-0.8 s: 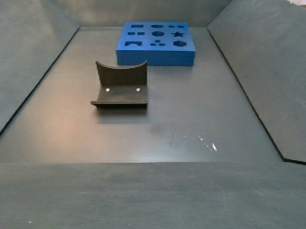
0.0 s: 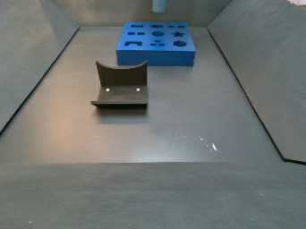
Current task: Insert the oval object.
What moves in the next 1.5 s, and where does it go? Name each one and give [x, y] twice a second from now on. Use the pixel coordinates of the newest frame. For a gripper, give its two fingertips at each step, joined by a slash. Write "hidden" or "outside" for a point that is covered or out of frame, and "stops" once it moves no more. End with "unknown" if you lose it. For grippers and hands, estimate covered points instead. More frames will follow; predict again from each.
light blue oval peg: [160, 0] [160, 6] [157, 14] [155, 20]
robot gripper: outside outside [150, 11]/[165, 12] [147, 17]/[163, 18]

